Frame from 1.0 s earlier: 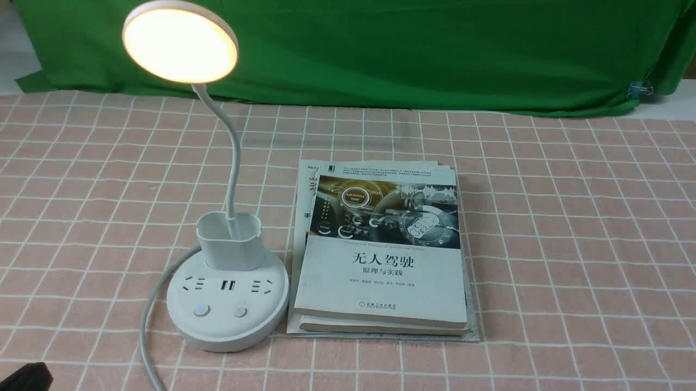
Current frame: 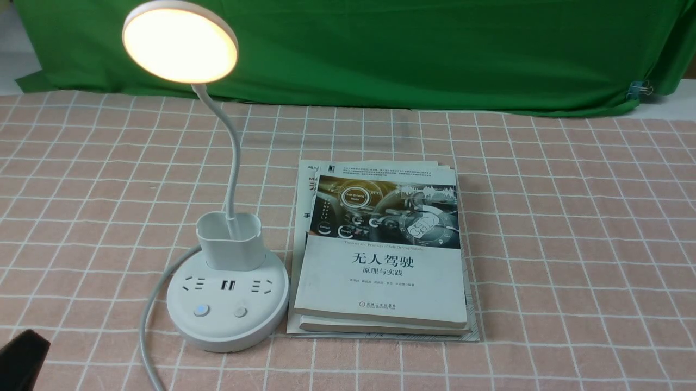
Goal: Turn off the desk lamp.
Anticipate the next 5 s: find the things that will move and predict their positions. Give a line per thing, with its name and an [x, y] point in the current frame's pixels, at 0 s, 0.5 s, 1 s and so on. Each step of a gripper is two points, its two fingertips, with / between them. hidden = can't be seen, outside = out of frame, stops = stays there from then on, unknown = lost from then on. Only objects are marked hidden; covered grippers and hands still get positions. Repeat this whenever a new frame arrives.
robot's left gripper: [20, 326]/[20, 326] [19, 310]/[20, 310] [113, 293]/[114, 293] [250, 313]/[250, 313] [246, 282]/[246, 282] [253, 289]/[254, 289] [250, 280]/[250, 280] [249, 290]/[249, 290] [251, 285]/[251, 285] [248, 282]/[248, 282] [175, 281]/[176, 281]

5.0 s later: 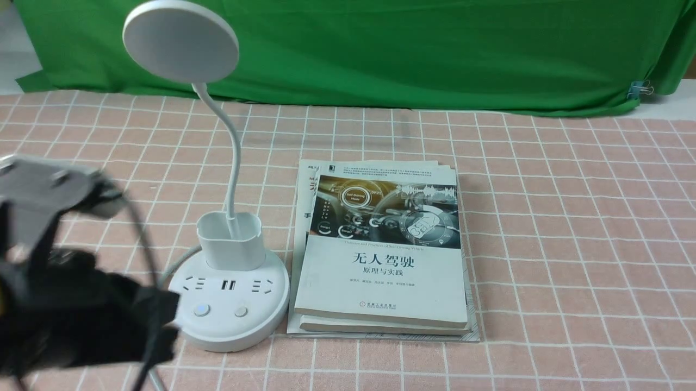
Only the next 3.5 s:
robot's left gripper: [175, 281]/[176, 281] [107, 313]/[108, 313] [36, 295]/[37, 295] [24, 353]/[24, 353] stops

